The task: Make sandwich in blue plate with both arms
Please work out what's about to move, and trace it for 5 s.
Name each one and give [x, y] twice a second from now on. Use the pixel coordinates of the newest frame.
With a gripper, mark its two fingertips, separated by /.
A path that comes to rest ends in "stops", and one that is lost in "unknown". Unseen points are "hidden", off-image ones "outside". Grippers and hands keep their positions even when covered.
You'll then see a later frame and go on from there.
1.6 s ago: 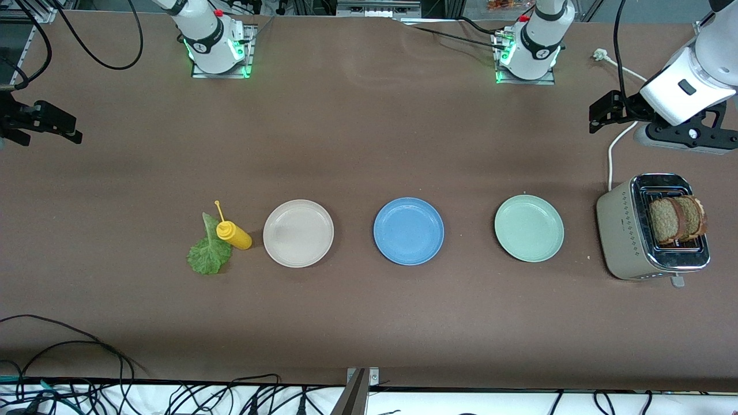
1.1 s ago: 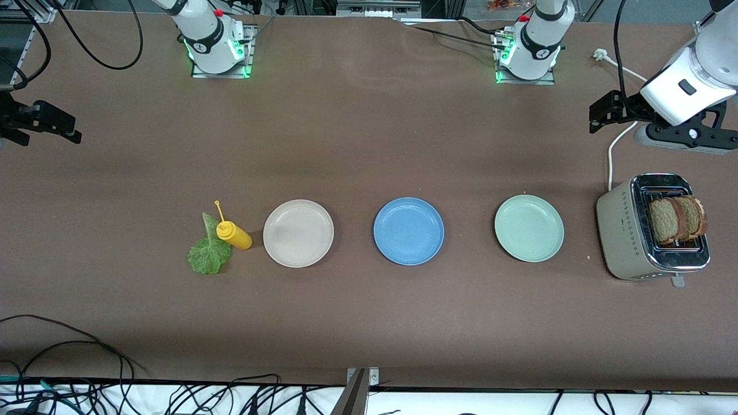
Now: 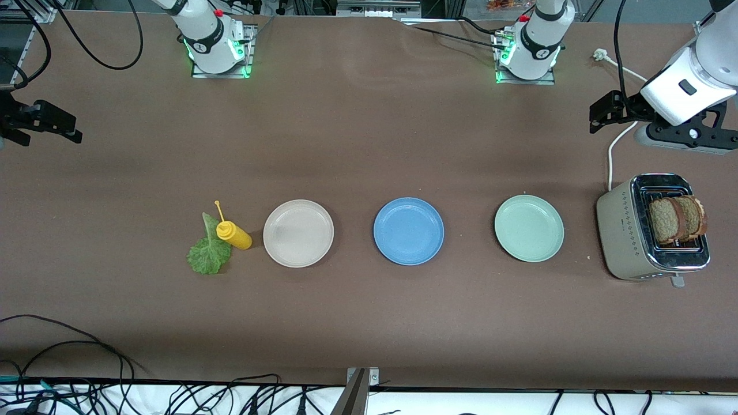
robot's left gripper: [593, 128]/[641, 135] [593, 128]/[641, 135] [593, 128]/[641, 135] [593, 128]/[641, 135] [593, 128]/[641, 135] [593, 128]/[641, 135] [605, 141]/[651, 145] [635, 170]/[678, 169] [630, 202]/[669, 200] [646, 213]/[684, 214] [651, 212]/[686, 212]

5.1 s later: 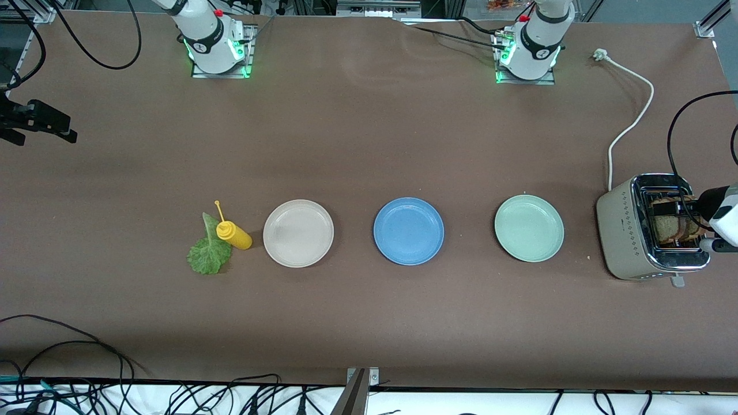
bread slice: [665, 221] [666, 220] [666, 219] [662, 217] [618, 212] [526, 200] [441, 200] [421, 213] [406, 224] [410, 230] [411, 232]
robot's left gripper: [650, 212]/[684, 212] [656, 212]/[667, 213] [661, 213]/[664, 213] [669, 203]/[673, 203] [633, 194]/[638, 196] [539, 183]/[542, 185] [444, 192]/[446, 193] [418, 209]/[420, 210] [416, 215]/[418, 216] [414, 218]/[424, 225] [434, 225]/[452, 241]

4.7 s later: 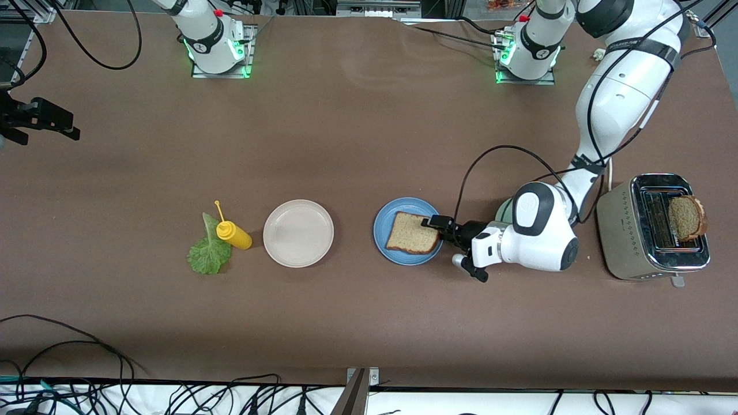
green lettuce leaf: [209, 248] [209, 248] [209, 248] [209, 248] [209, 248] [209, 248] [209, 248] [209, 248] [209, 248] [205, 241] [199, 232]
robot's left gripper: [423, 222]/[437, 234] [441, 226]/[460, 244] [483, 212]/[508, 232] [528, 194]/[563, 216] [583, 168]/[628, 187] [608, 171]/[655, 188] [602, 169]/[648, 186] [602, 167]/[648, 184] [596, 159]/[642, 174] [603, 147]/[650, 161] [603, 142]/[649, 156]
robot's right gripper: [28, 140]/[76, 136] [28, 140]/[76, 136] [28, 140]/[76, 136] [32, 141]/[79, 136] [49, 148]/[94, 142] [88, 198]/[129, 193] [136, 238]/[172, 231] [164, 260]/[196, 252] [188, 264]/[218, 255] [199, 265]/[216, 259] [203, 260]/[206, 259]

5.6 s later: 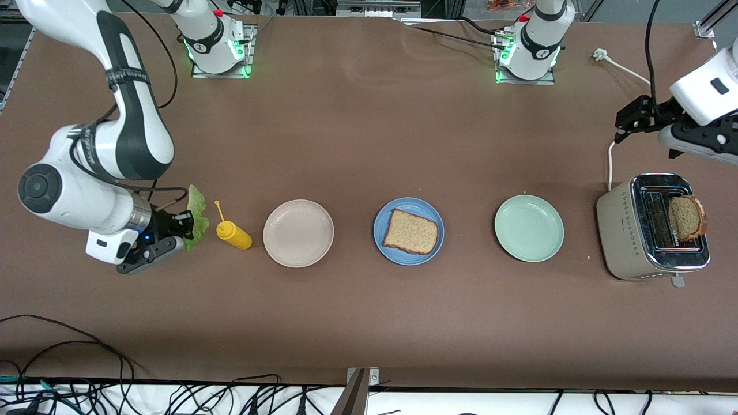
green lettuce leaf: [193, 220] [232, 197] [274, 178] [335, 182] [388, 188] [411, 208] [409, 218] [406, 223] [407, 225] [406, 234] [406, 234]
robot's right gripper: [186, 237]/[188, 236] [194, 213]/[196, 212] [263, 194]/[266, 193] [324, 196]/[327, 196] [377, 197]/[380, 198] [399, 214]/[401, 215] [400, 224]/[402, 225] [393, 232]/[396, 233] [393, 231]/[400, 234] [384, 226]/[411, 235] [376, 226]/[406, 234]

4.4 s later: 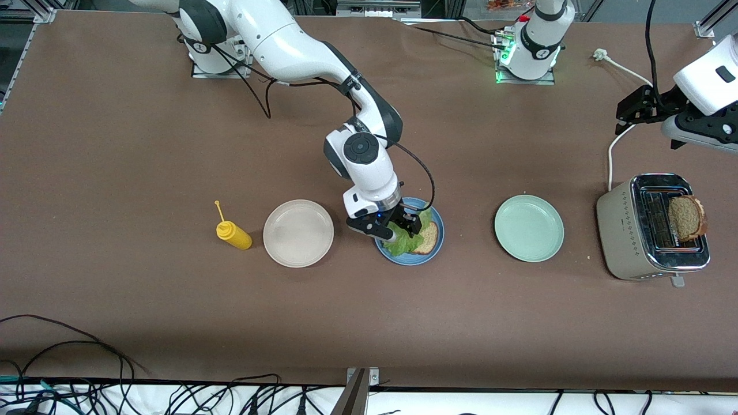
robot's right gripper: [387, 227]/[411, 235] [378, 226]/[408, 235] [350, 223]/[382, 229] [290, 214]/[325, 212] [233, 209]/[267, 197] [180, 208]/[208, 185] [169, 209]/[186, 177] [183, 215]/[188, 181] [205, 222]/[204, 190] [211, 230]/[211, 200] [220, 242]/[221, 212]

